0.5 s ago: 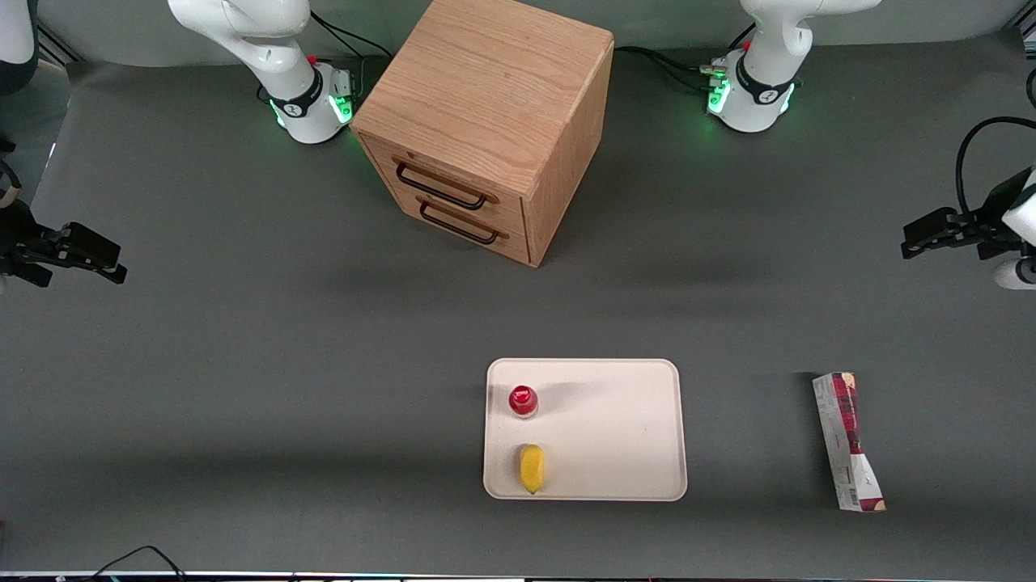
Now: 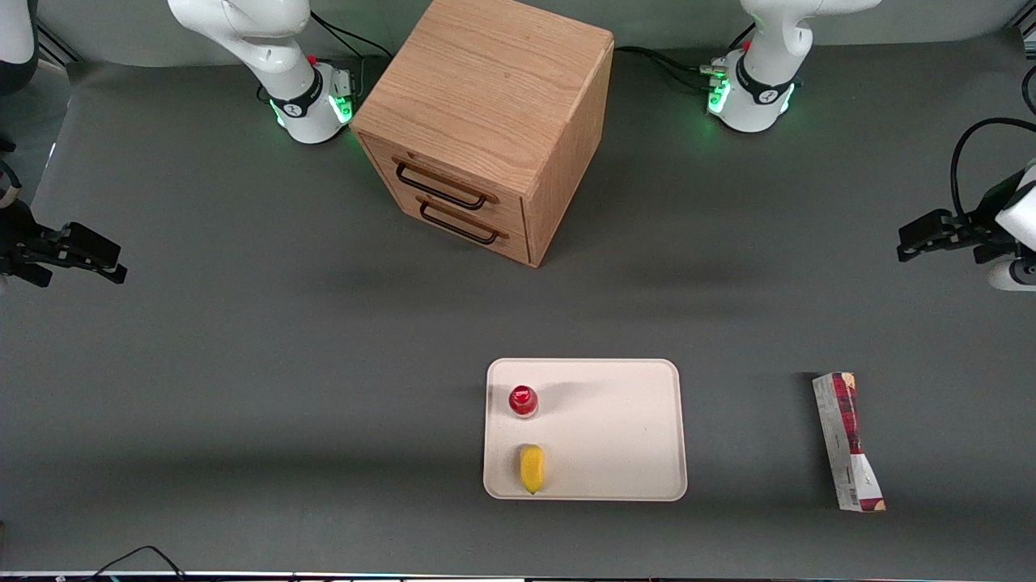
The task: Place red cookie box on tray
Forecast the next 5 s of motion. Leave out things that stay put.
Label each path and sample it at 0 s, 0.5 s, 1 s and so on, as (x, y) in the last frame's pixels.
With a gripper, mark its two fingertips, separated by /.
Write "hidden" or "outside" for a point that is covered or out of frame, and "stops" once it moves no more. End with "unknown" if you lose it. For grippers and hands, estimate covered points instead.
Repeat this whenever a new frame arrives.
red cookie box: (848, 441) (848, 441) (848, 441) (848, 441) (855, 442) (862, 443) (829, 421) (728, 400) (675, 412) (659, 421) (657, 422)
gripper: (900, 256)/(971, 258) (883, 335)/(949, 336) (848, 417)/(904, 417) (816, 430)/(862, 430) (834, 433)/(845, 433) (853, 435)/(856, 435) (846, 410)/(849, 409) (711, 387)/(713, 386) (656, 408)/(658, 407) (654, 416)/(656, 416) (652, 424)/(691, 424)

